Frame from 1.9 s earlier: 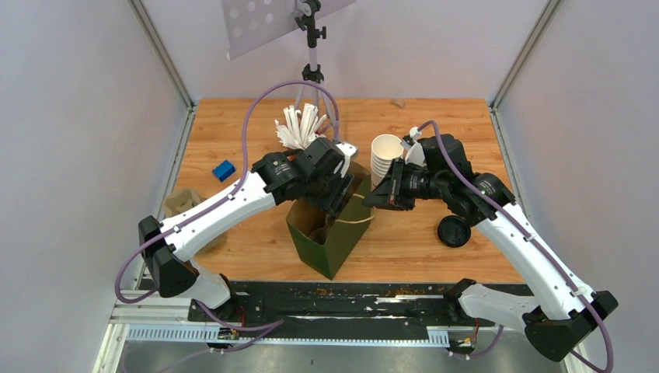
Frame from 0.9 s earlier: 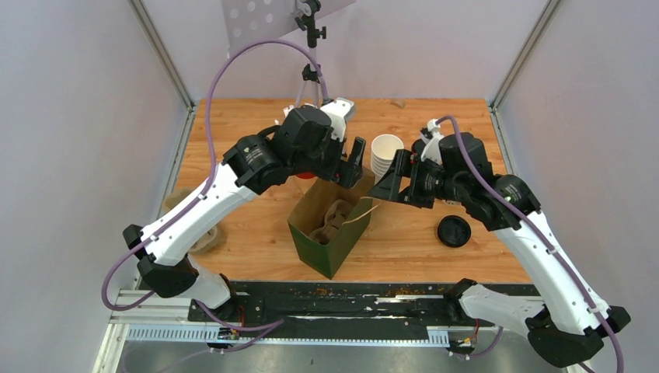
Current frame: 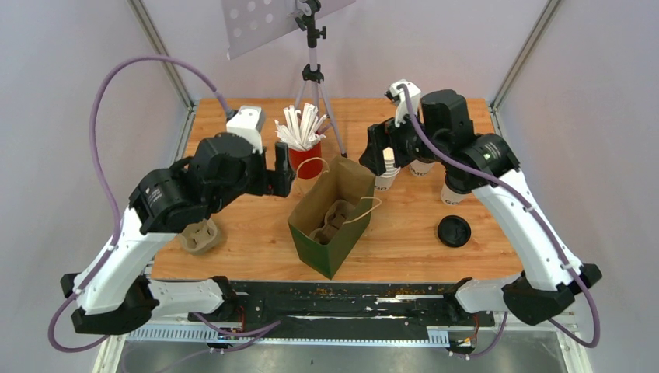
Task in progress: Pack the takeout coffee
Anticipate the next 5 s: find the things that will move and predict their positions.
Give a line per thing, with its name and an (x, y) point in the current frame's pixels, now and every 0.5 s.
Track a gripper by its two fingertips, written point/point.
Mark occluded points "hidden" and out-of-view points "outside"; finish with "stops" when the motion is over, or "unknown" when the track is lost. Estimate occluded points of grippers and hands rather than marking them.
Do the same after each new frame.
robot's left gripper: (258, 167)/(294, 172) (266, 204)/(296, 210) (251, 205)/(282, 209) (245, 213)/(272, 216) (277, 220)/(297, 224) (276, 212)/(290, 214) (284, 187)/(297, 189) (285, 200)/(298, 201) (294, 217)/(310, 217) (282, 224)/(297, 224) (297, 217)/(297, 217)
robot's right gripper: (362, 159)/(390, 143) (357, 159)/(380, 144) (351, 155)/(370, 144) (348, 160)/(365, 148) (348, 171)/(359, 162) (355, 165)/(356, 165) (362, 163)/(363, 163) (367, 170)/(369, 170) (369, 177)/(371, 177) stops

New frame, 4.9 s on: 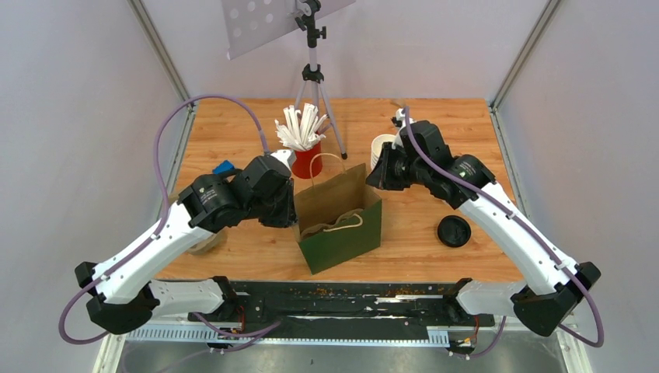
robot's left gripper: (296, 219)/(296, 219) (302, 205)/(302, 205) (293, 185)/(312, 193) (270, 167)/(303, 182) (275, 189)/(299, 199) (283, 188)/(308, 200) (278, 183)/(303, 197) (269, 178)/(295, 192) stops
robot's right gripper: (367, 181)/(368, 181) (373, 186)/(381, 186) (379, 187)/(410, 189) (420, 171)/(458, 177) (441, 174)/(476, 180) (447, 176)/(480, 183) (450, 171)/(481, 175) (450, 176)/(478, 179) stops

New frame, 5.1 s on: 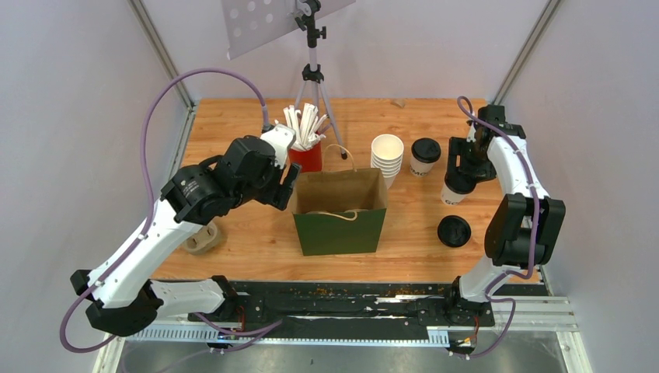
white coffee cup with black lid: (457, 186) (454, 189) (434, 168) (414, 161) (399, 171) (381, 182) (355, 196) hidden hidden hidden hidden
robot's left gripper: (265, 178)/(291, 191) (263, 182)/(288, 195) (261, 183)/(288, 193) (266, 177)/(292, 184) (282, 181)/(298, 185) (299, 185)/(299, 185) (309, 186)/(309, 186) (314, 185)/(314, 185) (303, 194)/(311, 201) (288, 209)/(302, 221) (300, 211)/(304, 215)
robot's right gripper: (449, 177)/(475, 180) (448, 177)/(473, 182) (437, 156)/(463, 160) (431, 148)/(460, 146) (423, 168)/(449, 158) (391, 190)/(408, 178) (355, 210)/(373, 187) (349, 230)/(363, 198) (349, 249)/(357, 217) stops

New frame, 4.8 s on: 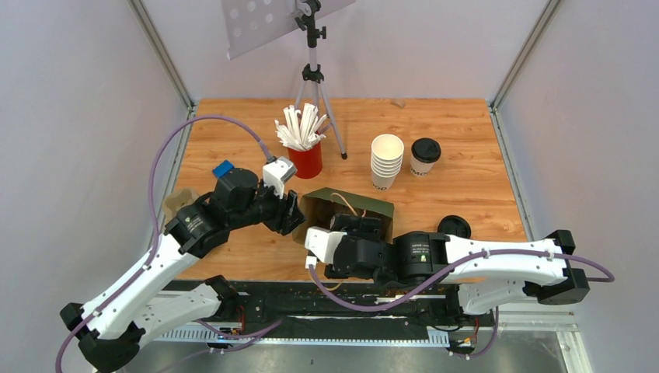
robot's left gripper: (293, 208)/(306, 218) (301, 216)/(301, 216) (303, 218)/(303, 218) (302, 218)/(302, 218) (301, 218)/(301, 218) (301, 218)/(301, 218) (296, 215)/(300, 220) (295, 218)/(299, 221) (298, 224)/(298, 224) (295, 220)/(304, 229) (301, 213)/(311, 223)
robot's right gripper: (347, 252)/(354, 221) (346, 242)/(353, 212) (344, 232)/(351, 202) (350, 237)/(353, 209) (349, 229)/(353, 202) (351, 230)/(356, 203) (350, 236)/(354, 208) (348, 234)/(351, 206) (362, 235)/(364, 206) (366, 240)/(367, 211) (367, 240)/(368, 212)

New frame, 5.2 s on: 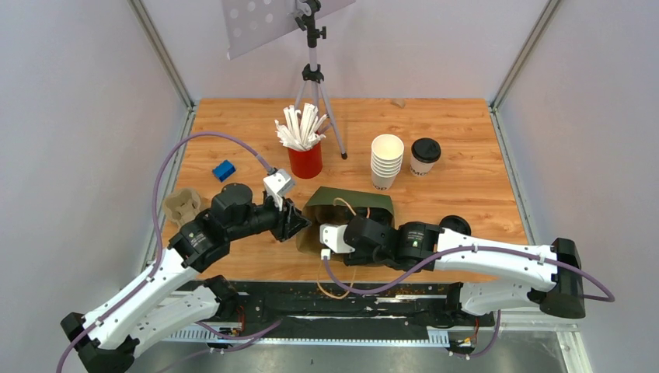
robot's left gripper: (306, 216)/(311, 221) (308, 220)/(309, 222) (310, 223)/(312, 226) (311, 225)/(313, 227) (311, 225)/(313, 227) (312, 225)/(313, 228) (313, 226)/(314, 228) (303, 222)/(310, 232) (309, 226)/(314, 231) (313, 231)/(313, 231) (315, 232)/(315, 232)

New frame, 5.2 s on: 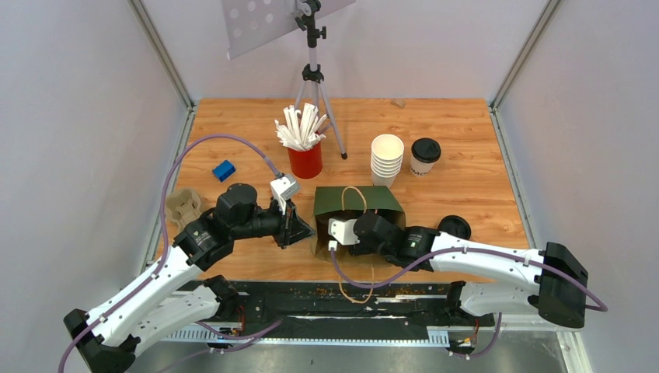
robot's right gripper: (371, 230)/(374, 205) (372, 234)/(374, 205) (371, 236)/(373, 204) (370, 234)/(372, 205) (371, 230)/(373, 214) (369, 227)/(370, 219) (369, 223)/(371, 216) (369, 222)/(370, 215) (367, 224)/(369, 213) (359, 242)/(362, 217) (337, 225)/(346, 187)

